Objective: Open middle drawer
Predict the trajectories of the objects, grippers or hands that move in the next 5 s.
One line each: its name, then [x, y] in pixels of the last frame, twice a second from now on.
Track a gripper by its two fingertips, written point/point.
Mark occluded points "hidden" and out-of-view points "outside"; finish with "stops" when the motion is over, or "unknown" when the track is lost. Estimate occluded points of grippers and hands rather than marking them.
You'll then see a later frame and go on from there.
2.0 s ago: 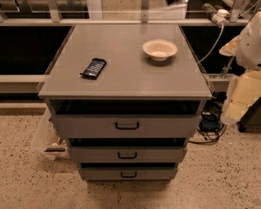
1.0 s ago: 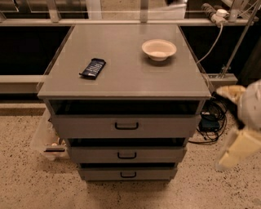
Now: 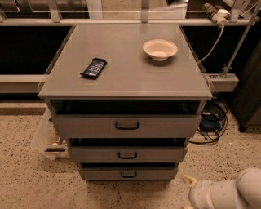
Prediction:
robot gripper: [184, 177]/[179, 207] [180, 182]/[172, 207] [181, 180]/[169, 207] [174, 164]/[158, 200] [171, 159]/[155, 198] [169, 146]/[152, 182] [165, 138]/[148, 168] stops

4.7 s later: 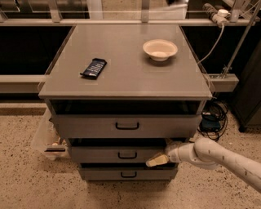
gray drawer with black handle: [128, 151] [128, 152] [128, 152] [128, 153] [127, 156] [127, 158] [127, 160] [127, 162] [128, 165] stops
robot gripper: [166, 138]/[147, 164] [164, 140]/[147, 167] [163, 141]/[148, 171] [162, 144]/[148, 175] [161, 149]/[148, 181] [160, 153]/[149, 186] [159, 156]/[150, 188] [158, 160]/[150, 190] [155, 164]/[151, 193] [156, 166]/[151, 195] [156, 168]/[152, 197]

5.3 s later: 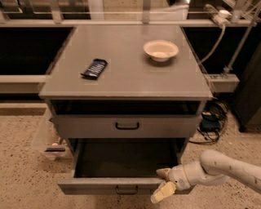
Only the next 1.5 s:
robot gripper: [157, 171]/[153, 200] [160, 174]/[154, 205] [165, 172]/[156, 207] [168, 168]/[158, 207]

